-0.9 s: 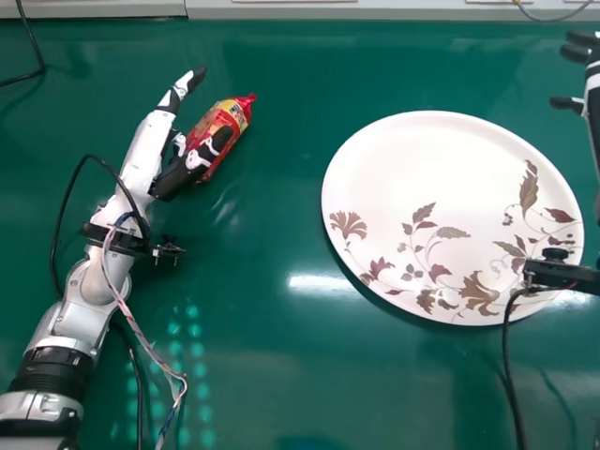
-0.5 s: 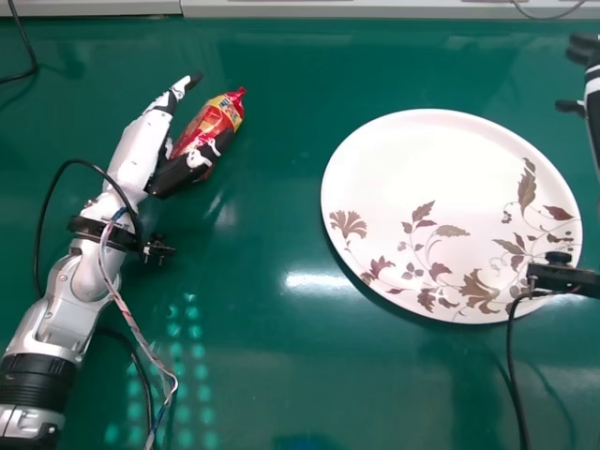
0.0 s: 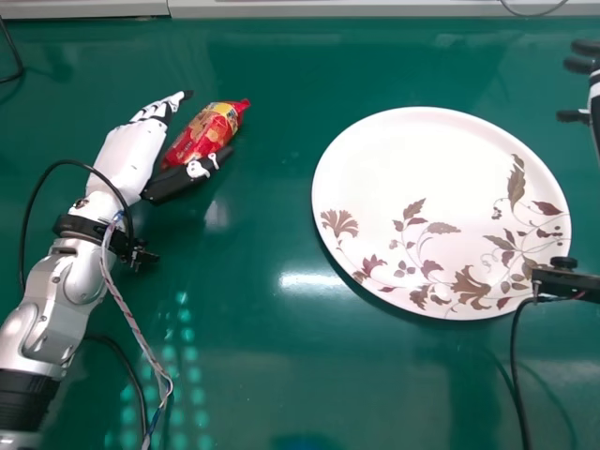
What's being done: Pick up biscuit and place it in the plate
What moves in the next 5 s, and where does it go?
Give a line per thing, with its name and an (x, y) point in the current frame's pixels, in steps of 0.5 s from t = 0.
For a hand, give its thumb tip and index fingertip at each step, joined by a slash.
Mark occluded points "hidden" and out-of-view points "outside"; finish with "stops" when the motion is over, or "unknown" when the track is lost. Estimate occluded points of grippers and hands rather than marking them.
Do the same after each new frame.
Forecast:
red biscuit packet: (202, 139) (202, 139) (204, 136) (210, 128) (202, 123) (194, 120) (192, 122) (217, 130) (243, 122) (305, 121) (356, 133)
left robot hand: (231, 149)/(191, 93) (227, 161)/(187, 105) (225, 161)/(185, 113) (227, 142)/(190, 114) (218, 124)/(184, 110) (208, 111)/(178, 106) (206, 112)/(176, 108) (224, 123)/(199, 116) (248, 117)/(221, 108) (309, 118)/(283, 106) (363, 131)/(335, 114)
right robot hand: (558, 116)/(572, 45) (553, 119)/(566, 49) (550, 119)/(561, 50) (549, 117)/(558, 47) (551, 117)/(563, 47) (554, 117)/(570, 46) (554, 116)/(571, 45) (555, 108)/(572, 36) (548, 100)/(565, 29) (543, 99)/(560, 29) (541, 99)/(559, 26)

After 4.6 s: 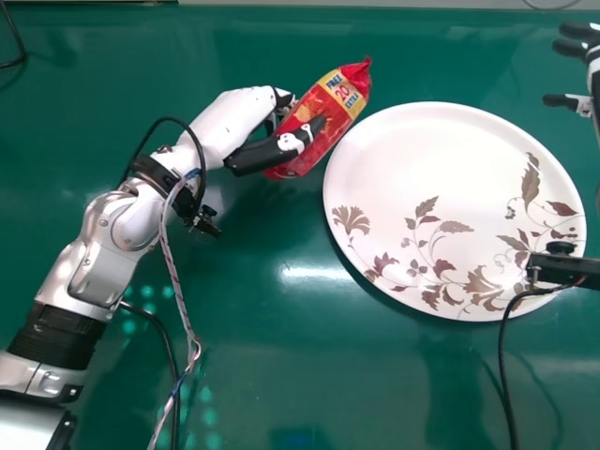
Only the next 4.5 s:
red biscuit packet: (319, 121) (365, 136) (411, 152) (450, 160) (458, 148) (466, 163) (474, 177) (479, 186) stops
left robot hand: (323, 118)/(297, 106) (372, 135)/(345, 116) (421, 151)/(392, 126) (460, 163)/(431, 130) (450, 148)/(428, 105) (396, 98)/(389, 66) (343, 47)/(350, 28) (275, 21)/(297, 7) (183, 30)/(220, 15) (91, 40)/(143, 22)
right robot hand: (543, 99)/(560, 29) (541, 98)/(558, 26) (539, 97)/(557, 22) (538, 97)/(557, 20) (543, 99)/(560, 24) (551, 100)/(569, 25) (559, 101)/(577, 26) (564, 103)/(582, 28) (564, 106)/(582, 33) (564, 109)/(582, 37)

